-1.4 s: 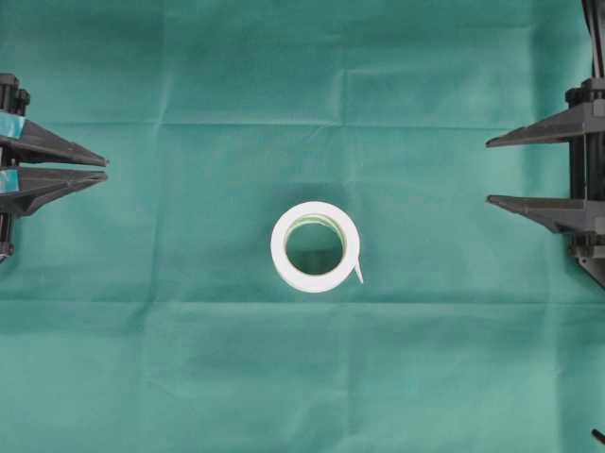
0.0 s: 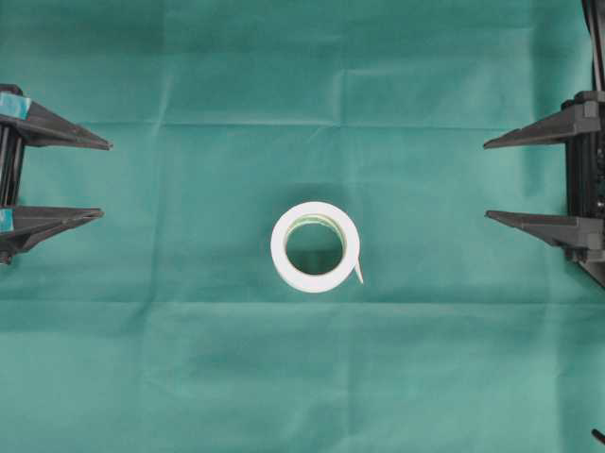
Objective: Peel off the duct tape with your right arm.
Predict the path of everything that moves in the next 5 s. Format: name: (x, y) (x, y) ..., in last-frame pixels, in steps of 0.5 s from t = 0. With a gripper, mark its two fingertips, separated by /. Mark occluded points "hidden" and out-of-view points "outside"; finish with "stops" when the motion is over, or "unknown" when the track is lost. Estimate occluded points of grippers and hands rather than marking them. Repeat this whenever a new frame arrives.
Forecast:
robot's left gripper: (116, 141)/(105, 226) (176, 150)/(167, 233) (265, 157)/(259, 240) (323, 169)/(318, 252) (324, 209)/(316, 287) (319, 239)/(309, 312) (318, 249)/(308, 316) (310, 253)/(298, 316) (327, 260)/(315, 322) (324, 260)/(313, 320) (321, 271)/(315, 303)

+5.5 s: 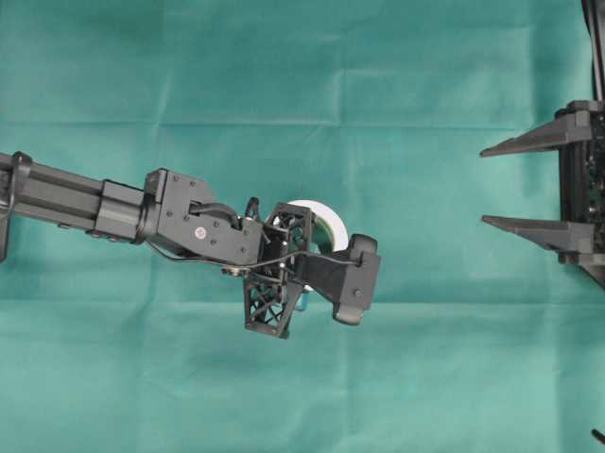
white duct tape roll: (303, 244) (296, 226) (281, 192) (284, 176) (283, 174) (280, 166) (277, 157) (273, 151) stops
robot's left gripper: (314, 279)/(311, 291) (309, 263)/(306, 276) (299, 234)/(296, 248) (301, 219)/(298, 234) (298, 214)/(295, 229) (293, 197)/(290, 211) (291, 195)/(289, 209) stops
robot's right gripper: (488, 227)/(481, 154) (486, 227)/(479, 155) (473, 227)/(466, 154) (435, 234)/(428, 163) (368, 237)/(364, 169) (335, 219)/(337, 154) (325, 198)/(332, 136) (326, 182)/(334, 131) (329, 178)/(336, 129) (330, 167)/(338, 127) (332, 159)/(335, 139)

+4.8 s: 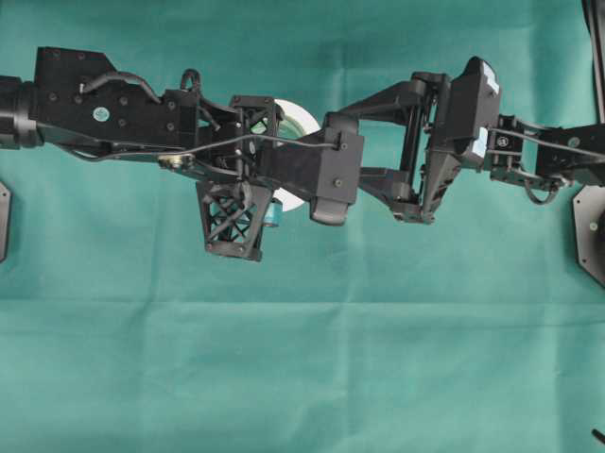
white duct tape roll: (272, 156) (272, 156) (271, 156) (270, 156) (270, 156) (270, 166) (271, 178) (272, 190) (256, 216) (245, 234) (241, 239)
robot's left gripper: (287, 197)/(285, 211) (287, 197)/(285, 211) (287, 197)/(285, 211) (286, 197)/(283, 211) (285, 197)/(283, 211) (285, 203)/(283, 217) (277, 213)/(275, 227) (269, 242)/(263, 255) (246, 262)/(235, 271) (210, 264)/(198, 270) (206, 270)/(193, 274)
robot's right gripper: (331, 163)/(337, 128) (331, 168)/(333, 153) (331, 164)/(332, 162) (325, 170)/(325, 169) (324, 170)/(324, 169) (325, 168)/(325, 167) (334, 127)/(334, 127) (340, 95)/(340, 94) (338, 84)/(338, 83) (336, 66)/(336, 65) (333, 50)/(333, 49)

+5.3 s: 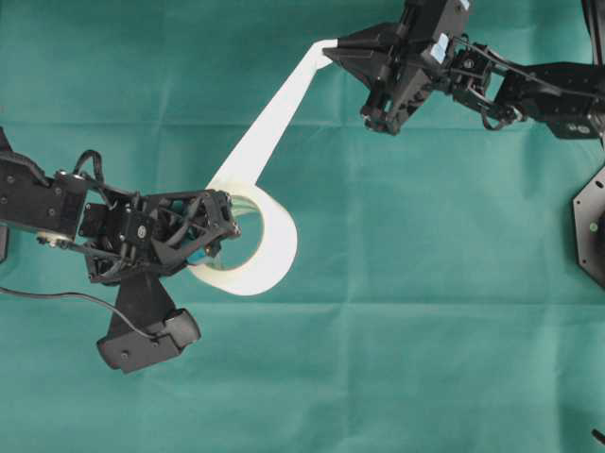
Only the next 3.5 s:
white duct tape roll: (240, 239) (221, 291) (225, 293) (258, 239) (275, 191) (299, 146) (324, 102) (298, 69)
robot's left gripper: (206, 270)/(193, 275) (199, 307)/(187, 311) (204, 310)/(191, 313) (246, 271)/(235, 280) (262, 228)/(253, 239) (297, 177)/(292, 191) (332, 150)/(328, 167) (319, 118)/(318, 137)
robot's right gripper: (333, 38)/(333, 37) outside outside outside (340, 55)/(340, 55) (341, 124)/(341, 124) (343, 132)/(343, 132) (349, 137)/(349, 137)

